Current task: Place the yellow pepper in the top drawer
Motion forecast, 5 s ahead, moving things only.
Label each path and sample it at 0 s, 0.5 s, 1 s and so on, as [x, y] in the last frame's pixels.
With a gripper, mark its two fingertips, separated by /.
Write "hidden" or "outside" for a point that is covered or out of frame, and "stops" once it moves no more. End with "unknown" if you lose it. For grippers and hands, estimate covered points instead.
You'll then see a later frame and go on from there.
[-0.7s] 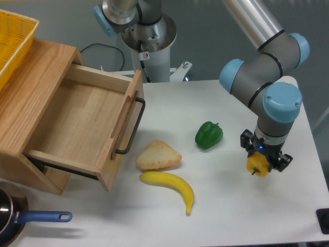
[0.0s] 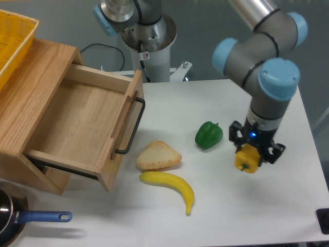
yellow bell pepper: [247, 158] [208, 152] [170, 145] [139, 137] [124, 132] [93, 125] [83, 121] [78, 120] stops
gripper: [262, 165]/[248, 157] [223, 159]/[208, 152] [175, 150]/[160, 144] [147, 143]/[131, 137] [132, 138]/[115, 132] [100, 134]/[83, 128] [90, 129]/[74, 123] [86, 129]/[71, 123] stops

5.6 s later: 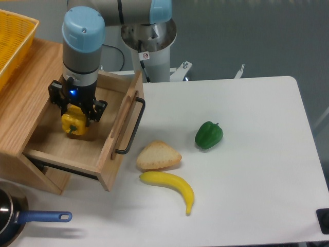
yellow bell pepper: [75, 120] [77, 120] [79, 122] [82, 123] [84, 123] stops
gripper: [84, 129]/[70, 124] [87, 130]/[73, 125] [87, 131]/[74, 125] [96, 134]/[74, 125] [98, 134]/[72, 123] [97, 134]/[70, 124] [94, 129]/[65, 118] [112, 125]/[80, 114] [162, 125]/[126, 117] [208, 137]/[175, 126] [234, 148]/[205, 134]

